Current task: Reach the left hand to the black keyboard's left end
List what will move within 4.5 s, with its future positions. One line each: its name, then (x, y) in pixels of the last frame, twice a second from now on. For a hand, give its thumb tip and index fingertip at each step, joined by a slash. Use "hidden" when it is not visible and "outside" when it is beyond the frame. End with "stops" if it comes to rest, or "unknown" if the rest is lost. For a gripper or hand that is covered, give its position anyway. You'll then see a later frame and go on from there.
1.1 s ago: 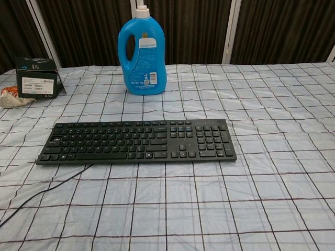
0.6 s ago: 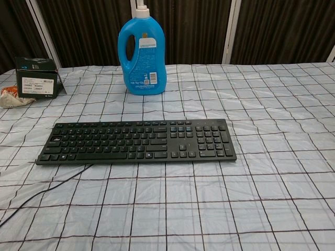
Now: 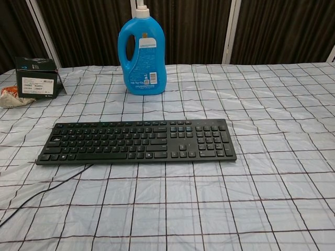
left robot hand: outside outside (24, 116)/(55, 109) (58, 136)/(86, 129) (65, 143)/(90, 135) (69, 145)/(93, 138) (71, 146)/(95, 139) (72, 150)/(98, 143) (71, 138)/(98, 132) (70, 121)/(98, 116)

